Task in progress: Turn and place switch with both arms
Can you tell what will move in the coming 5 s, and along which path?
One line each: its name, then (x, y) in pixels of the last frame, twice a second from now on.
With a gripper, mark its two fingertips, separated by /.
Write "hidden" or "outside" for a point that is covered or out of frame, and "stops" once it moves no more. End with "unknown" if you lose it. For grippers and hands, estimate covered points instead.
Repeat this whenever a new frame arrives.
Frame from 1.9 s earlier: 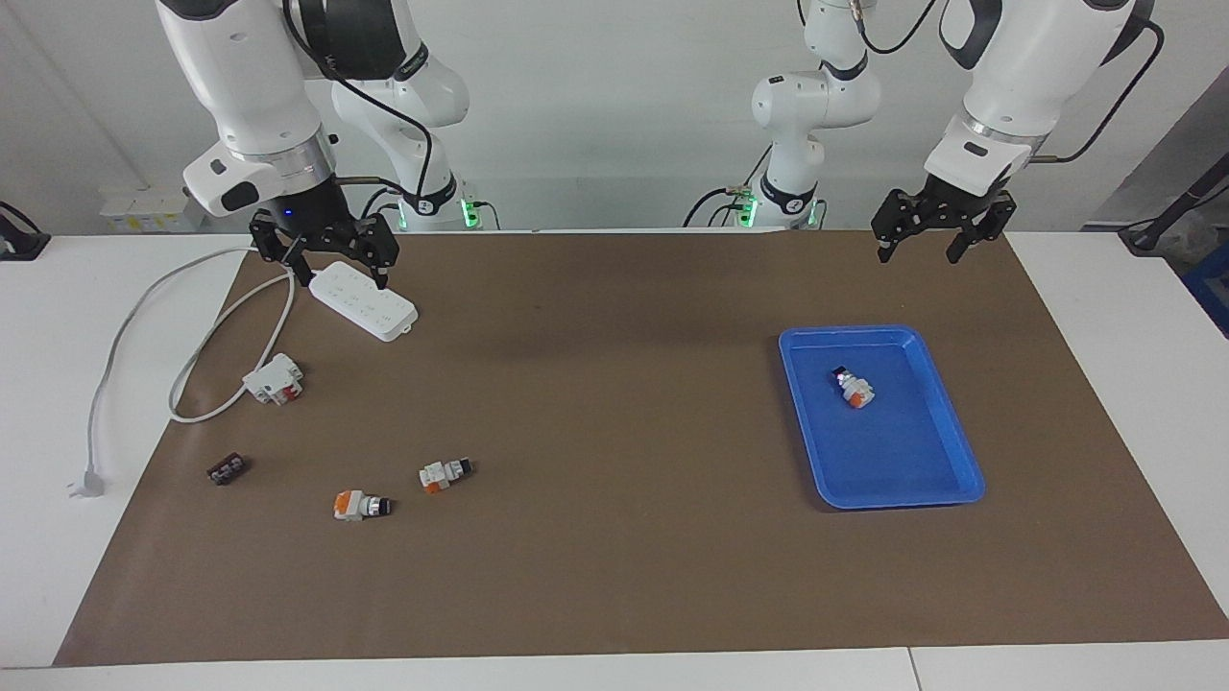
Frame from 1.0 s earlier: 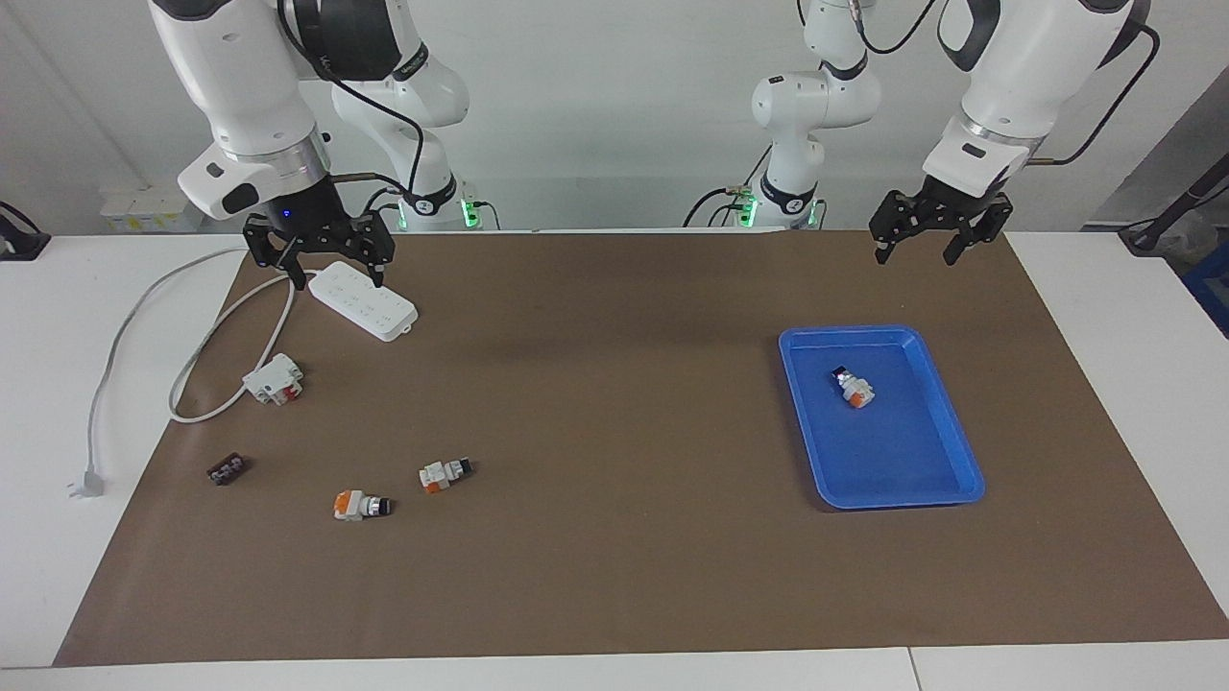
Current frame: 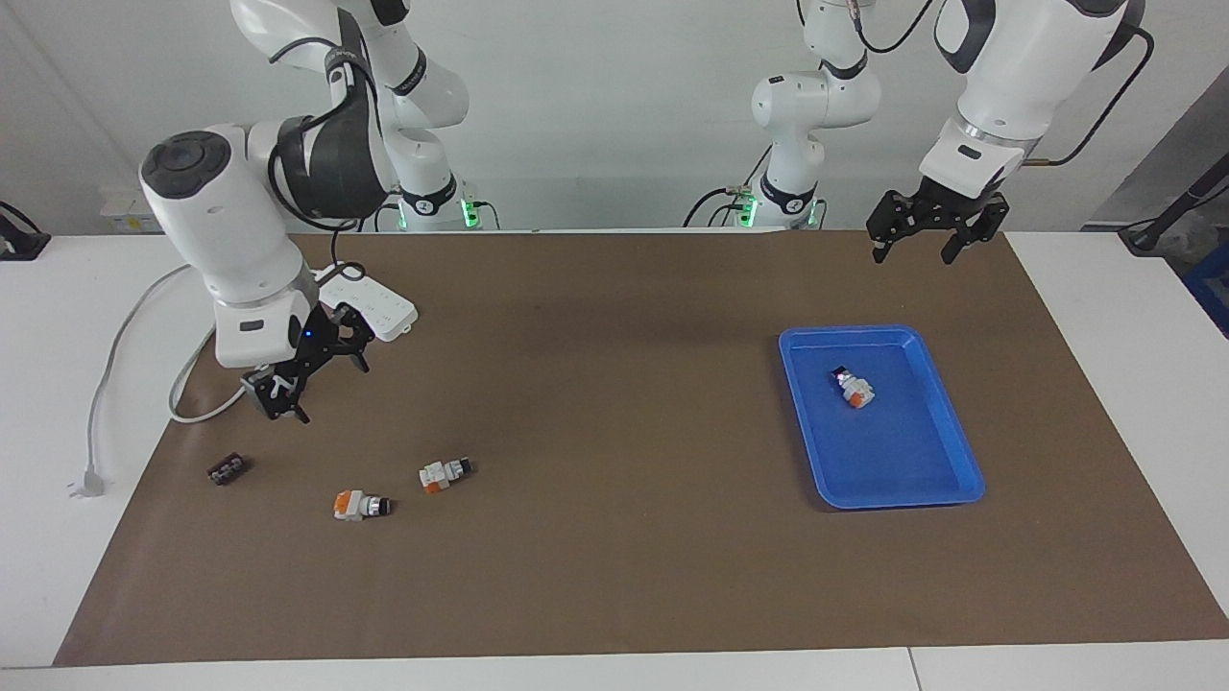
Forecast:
white and orange rotary switch with black knob: (361, 507) (361, 507) (361, 507) (361, 507) (361, 507) (361, 507) (362, 505) (372, 493) (406, 466) (454, 436) (546, 392)
robot's left gripper: (881, 259)/(945, 259) (881, 259)/(945, 259) (876, 262)/(940, 262) (877, 263)/(940, 263) (877, 263)/(940, 263) (877, 264)/(940, 264) (877, 264)/(940, 264) (874, 264)/(937, 264) (854, 261)/(912, 266) (816, 262)/(858, 271) (737, 283)/(758, 290)
robot's right gripper: (304, 414)/(360, 369) (315, 477)/(347, 420) (336, 528)/(352, 469) (332, 542)/(344, 485) (349, 543)/(359, 490) (348, 534)/(360, 486) (352, 524)/(362, 483) (358, 514)/(365, 490) (386, 505)/(392, 480) (443, 457)/(445, 432) (546, 414)/(544, 390)

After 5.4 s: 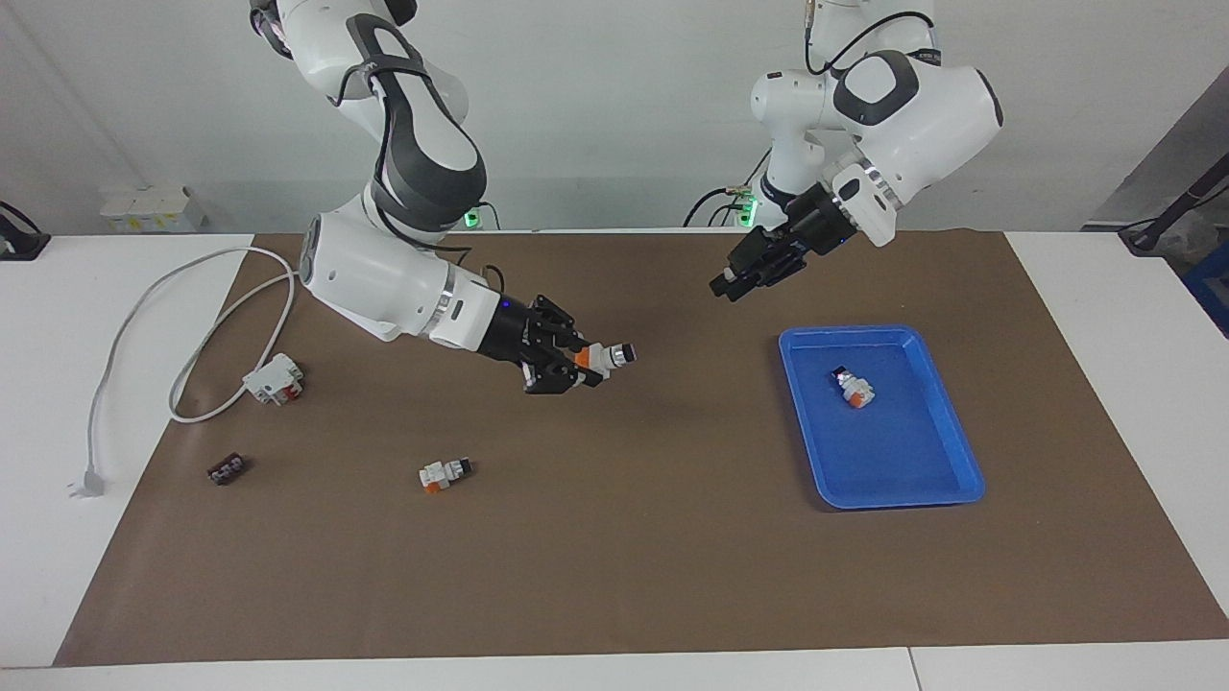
white and orange rotary switch with black knob: (605, 357) (634, 346) (650, 335) (653, 330) (652, 330) (651, 330) (651, 330) (650, 331) (647, 333) stops
robot's left gripper: (714, 292)/(728, 297) (702, 304)/(710, 308) (681, 313)/(686, 315) (677, 314)/(686, 316) (682, 319)/(691, 321) (680, 328)/(689, 330) (681, 332)/(685, 333) (680, 333)/(683, 334) stops
robot's right gripper: (599, 380)/(598, 356) (630, 369)/(631, 345) (652, 352)/(652, 329) (651, 351)/(652, 328) (651, 350)/(652, 328) (650, 351)/(651, 329) (650, 351)/(650, 329) (648, 352)/(649, 330) (645, 354)/(646, 331) stops

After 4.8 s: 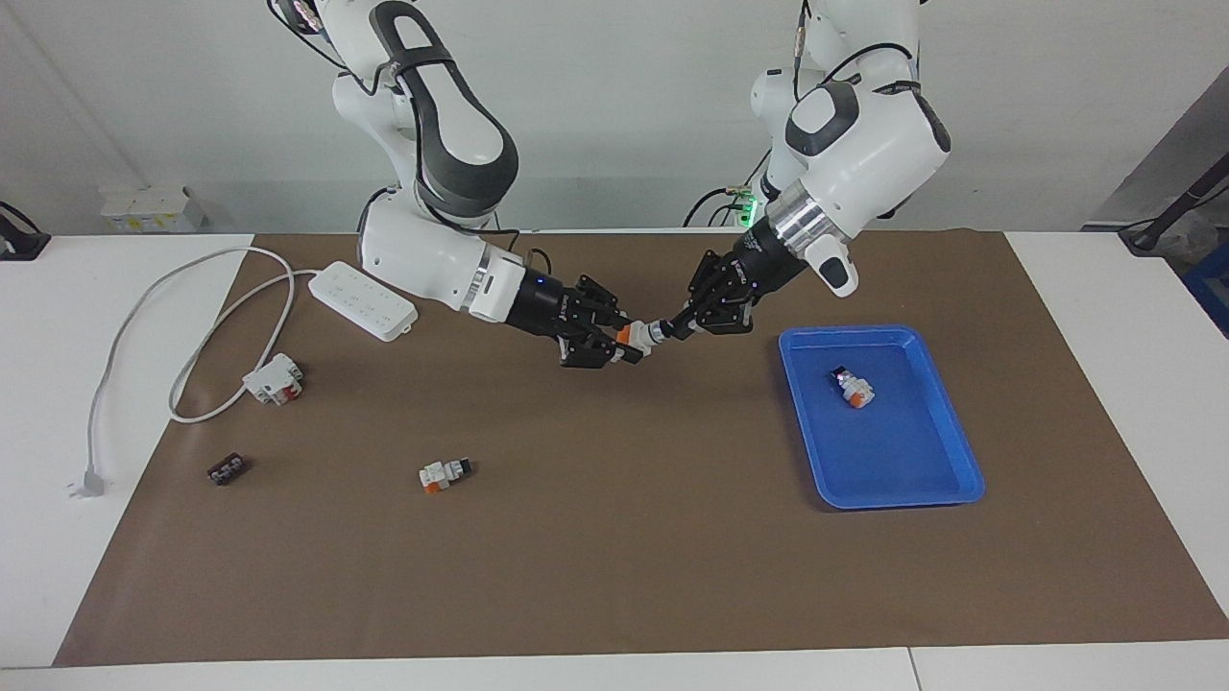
white and orange rotary switch with black knob: (643, 336) (641, 338) (642, 338) (643, 341) (653, 354) (672, 362) (706, 354) (785, 345) (856, 356) (897, 367) (905, 379)
robot's left gripper: (677, 336)/(676, 331) (678, 337)/(675, 332) (678, 338)/(675, 333) (679, 339)/(676, 334) (690, 347)/(687, 342) (699, 355)/(697, 351) (724, 347)/(726, 344) (802, 345)/(807, 342) (875, 353)/(880, 352) (917, 364)/(922, 363) (920, 363)/(929, 363)
robot's right gripper: (640, 357)/(642, 334) (639, 359)/(642, 337) (639, 360)/(641, 337) (639, 360)/(642, 338) (634, 364)/(639, 316) (626, 366)/(631, 319) (577, 366)/(584, 322) (470, 369)/(510, 321) (451, 366)/(502, 323) (373, 351)/(443, 318) (264, 339)/(340, 327)

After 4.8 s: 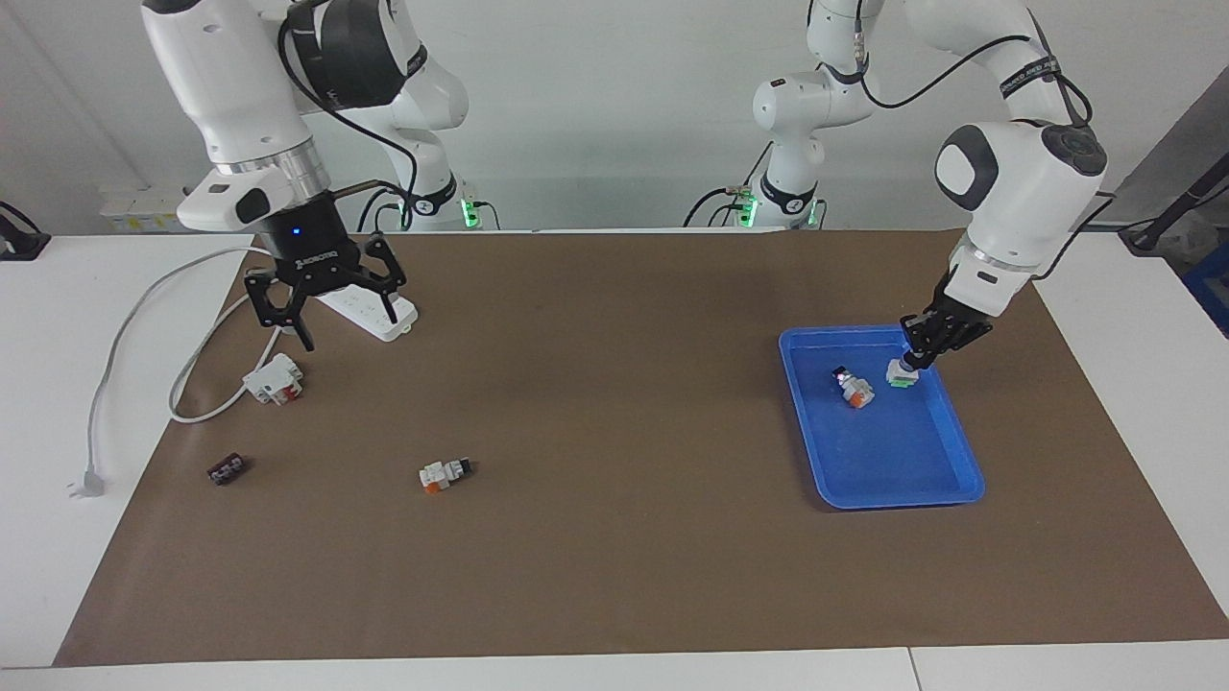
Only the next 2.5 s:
white and orange rotary switch with black knob: (903, 370) (908, 390) stops
robot's left gripper: (917, 366)/(922, 366) (922, 352)/(944, 352) (928, 307)/(950, 306) (916, 276)/(970, 273) (915, 278)/(982, 275) (917, 281)/(984, 278)
robot's right gripper: (309, 345)/(385, 322) (258, 319)/(331, 321) (264, 273)/(333, 281) (262, 266)/(327, 274) (279, 269)/(346, 275) (280, 275)/(349, 276)

